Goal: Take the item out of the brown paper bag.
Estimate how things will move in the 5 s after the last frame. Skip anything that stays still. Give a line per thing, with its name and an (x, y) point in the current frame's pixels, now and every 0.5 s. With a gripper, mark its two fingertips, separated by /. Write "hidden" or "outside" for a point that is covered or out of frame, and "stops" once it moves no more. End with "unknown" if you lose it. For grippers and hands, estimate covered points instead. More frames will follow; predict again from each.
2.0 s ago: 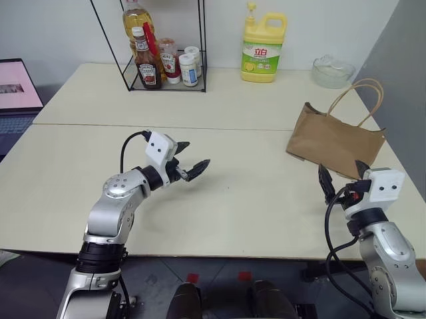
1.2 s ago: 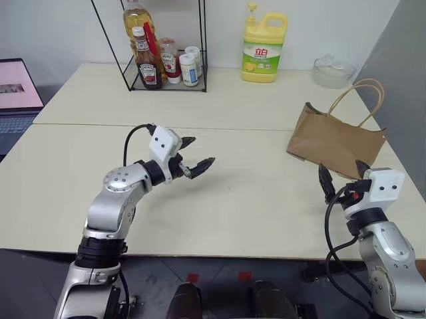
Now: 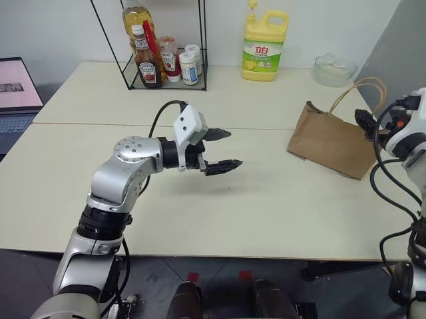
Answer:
brown paper bag: (336, 138) (336, 138) (336, 138) (306, 126) (269, 114) (227, 112) (194, 120) (200, 121) (205, 123) (210, 124) (211, 124)
left gripper: (232, 134)/(243, 162) (232, 133)/(243, 162) (228, 133)/(240, 161) (206, 142)/(219, 167) (185, 150)/(199, 171) (165, 159)/(181, 178) (149, 167)/(165, 185) (147, 160)/(164, 177) (145, 150)/(162, 167) (143, 143)/(162, 160) (147, 143)/(165, 161)
right gripper: (356, 111)/(374, 117) (355, 105)/(374, 110) (361, 99)/(366, 98) (320, 78)/(324, 76) (276, 57)/(280, 54) (222, 47)/(226, 45) (178, 58)/(182, 55) (184, 65)/(188, 62) (192, 71)/(195, 69) (200, 78)/(203, 75) (204, 80)/(208, 78)

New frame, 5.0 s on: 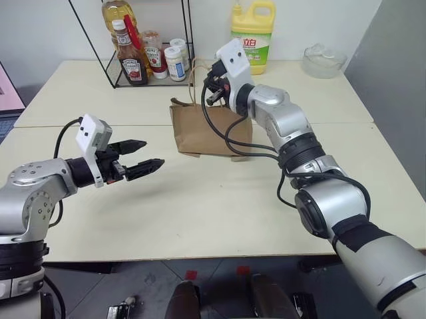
brown paper bag: (211, 124) (210, 124) (210, 124) (214, 124) (215, 124) (218, 124) (218, 128) (218, 137) (222, 169) (225, 169) (226, 169)
left gripper: (147, 143)/(165, 161) (152, 142)/(169, 159) (152, 142)/(170, 160) (153, 137)/(170, 156) (164, 99)/(171, 107) (184, 93)/(198, 106) (197, 109)/(198, 112) (202, 123)/(201, 127) (201, 171)/(200, 175) (206, 177)/(197, 194) (212, 180)/(199, 204)
right gripper: (204, 80)/(208, 78) (204, 79)/(207, 76) (204, 82)/(211, 74) (224, 106)/(238, 91) (251, 140)/(265, 121) (260, 140)/(277, 124) (271, 171)/(286, 152) (274, 183)/(288, 161) (270, 187)/(283, 165) (266, 196)/(278, 173) (264, 202)/(275, 179)

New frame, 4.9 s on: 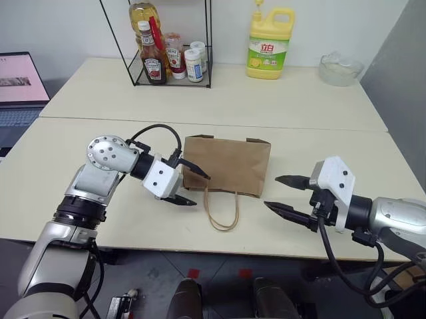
brown paper bag: (226, 169) (226, 169) (226, 169) (226, 169) (226, 169) (226, 169) (226, 168) (226, 161) (225, 164) (224, 165) (221, 161)
left gripper: (211, 179)/(198, 204) (218, 183)/(204, 205) (223, 185)/(208, 207) (221, 177)/(207, 199) (222, 182)/(207, 203) (228, 195)/(215, 209) (227, 201)/(224, 204) (235, 181)/(233, 185) (230, 190)/(228, 193) (228, 191)/(226, 195) (230, 148)/(229, 150)
right gripper: (264, 202)/(275, 179) (264, 201)/(276, 179) (264, 207)/(274, 183) (263, 210)/(274, 186) (263, 211)/(274, 187) (264, 216)/(274, 191) (262, 234)/(267, 206) (256, 236)/(255, 209) (235, 233)/(231, 210) (232, 223)/(230, 219) (229, 223)/(228, 220)

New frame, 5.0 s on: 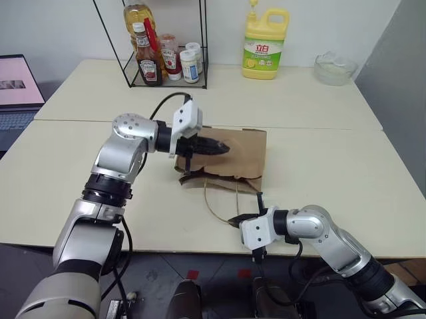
brown paper bag: (221, 161) (224, 158) (225, 155) (228, 154) (226, 153) (224, 153) (224, 154) (222, 155) stops
left gripper: (230, 148)/(229, 150) (236, 119)/(235, 122) (237, 108)/(237, 111) (241, 112)/(240, 115) (237, 114)/(237, 116) (233, 113)/(233, 116) (233, 112)/(233, 115) (235, 112)/(234, 115) (236, 113)/(235, 116) (236, 113)/(235, 116) (234, 110)/(233, 112)
right gripper: (229, 223)/(228, 220) (229, 223)/(228, 220) (230, 223)/(228, 214) (239, 217)/(239, 201) (221, 194)/(225, 175) (208, 173)/(214, 154) (207, 167)/(212, 147) (207, 169)/(212, 146) (208, 169)/(212, 147) (210, 169)/(213, 148) (212, 173)/(216, 148)

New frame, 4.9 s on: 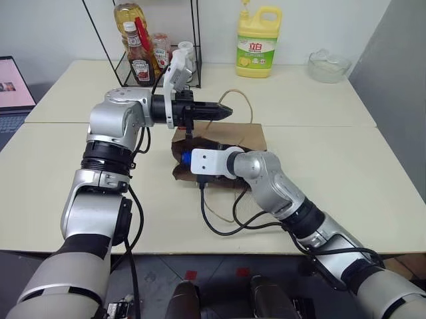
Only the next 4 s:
brown paper bag: (219, 154) (220, 152) (220, 150) (225, 150) (230, 147) (231, 146) (232, 145) (234, 143) (237, 138)
orange drink bottle with blue cap: (214, 160) (213, 161) (219, 157) (237, 125) (314, 125) (321, 159) (327, 180) stops
left gripper: (233, 110)/(232, 112) (236, 110)/(235, 112) (237, 109)/(236, 112) (240, 109)/(240, 112) (241, 109)/(240, 112) (243, 108)/(242, 111) (243, 108)/(243, 110) (240, 103)/(242, 110) (231, 88)/(244, 106)
right gripper: (212, 172)/(216, 148) (212, 175)/(216, 146) (214, 174)/(219, 138) (226, 138)/(242, 106) (301, 134)/(319, 106) (312, 169)/(319, 138) (309, 182)/(315, 148) (290, 172)/(306, 135) (285, 175)/(301, 138)

